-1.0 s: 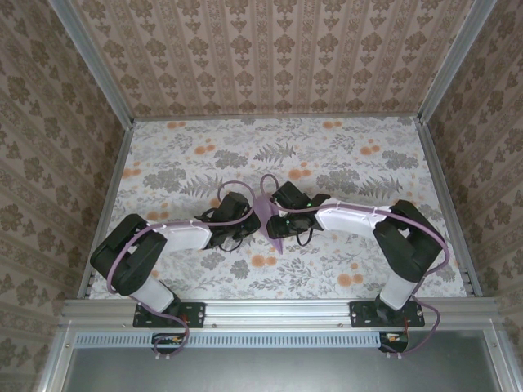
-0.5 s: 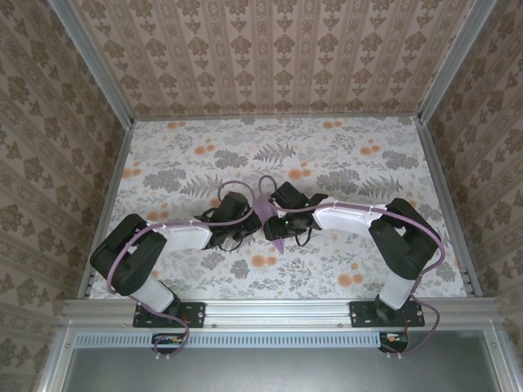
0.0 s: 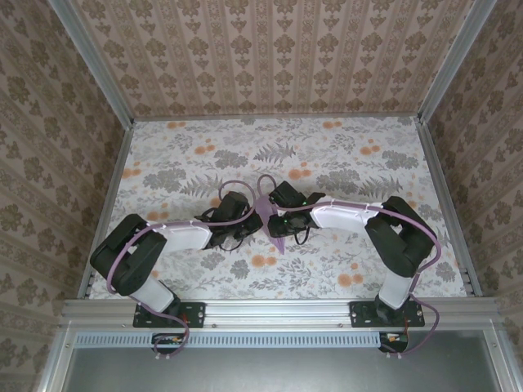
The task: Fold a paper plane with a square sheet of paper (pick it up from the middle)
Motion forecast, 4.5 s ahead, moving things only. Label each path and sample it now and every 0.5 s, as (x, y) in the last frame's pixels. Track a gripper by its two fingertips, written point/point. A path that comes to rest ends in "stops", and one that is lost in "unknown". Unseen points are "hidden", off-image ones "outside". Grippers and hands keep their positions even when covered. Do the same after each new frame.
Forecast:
purple folded paper plane: (270, 221) (272, 220) (278, 203) (285, 179) stops
robot's left gripper: (260, 223)/(260, 223) (258, 223)/(261, 221) (238, 222)/(255, 210) (219, 225)/(243, 212) (218, 226)/(241, 213) (210, 225)/(234, 212) (191, 209)/(218, 197) (142, 197)/(170, 184) (142, 199)/(171, 192) (155, 189)/(184, 187)
robot's right gripper: (272, 232)/(280, 230) (274, 232)/(279, 230) (280, 213)/(282, 213) (287, 187)/(289, 186) (288, 189)/(292, 188) (288, 188)/(294, 188) (295, 170)/(305, 171) (359, 163)/(390, 172) (363, 181)/(393, 186) (351, 180)/(379, 181)

